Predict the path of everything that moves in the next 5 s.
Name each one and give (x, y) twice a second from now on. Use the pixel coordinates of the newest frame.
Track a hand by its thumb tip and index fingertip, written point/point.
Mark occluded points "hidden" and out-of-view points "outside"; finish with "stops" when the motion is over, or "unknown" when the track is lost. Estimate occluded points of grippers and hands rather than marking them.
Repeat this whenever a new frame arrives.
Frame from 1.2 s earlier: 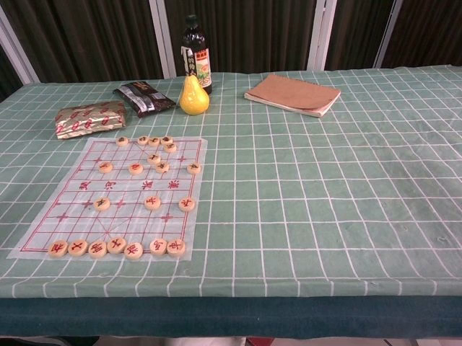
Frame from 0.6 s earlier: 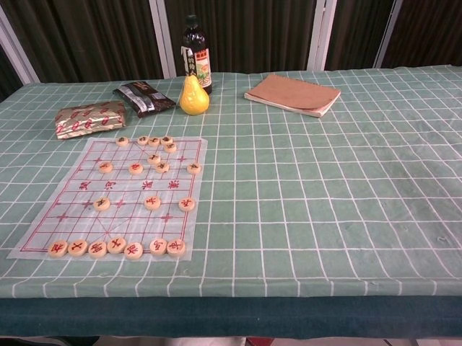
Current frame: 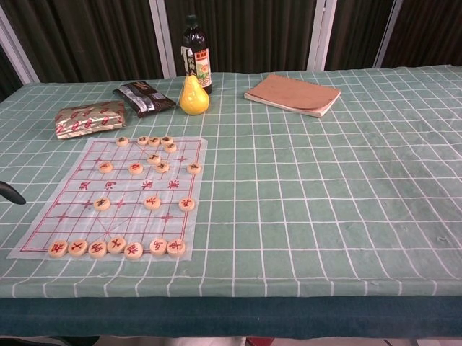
round wooden xiangqi piece with red character: (58, 249) (58, 249) (58, 249) (58, 249) (57, 249) (53, 233) (73, 216) (101, 202) (113, 207) (110, 211) (114, 213)
left robot hand: (0, 239)/(25, 203) (34, 253)/(59, 217) (55, 257)/(75, 227) (58, 259)/(74, 233) (58, 258)/(67, 238) (54, 244)/(60, 224) (75, 225)/(80, 207) (103, 210)/(108, 194) (115, 215)/(120, 199) (112, 220)/(117, 203) (113, 218)/(122, 200)

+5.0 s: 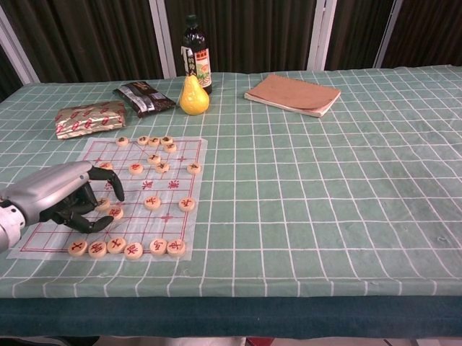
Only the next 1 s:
left robot hand: (113, 218)/(122, 200) (102, 187)/(115, 164) outside

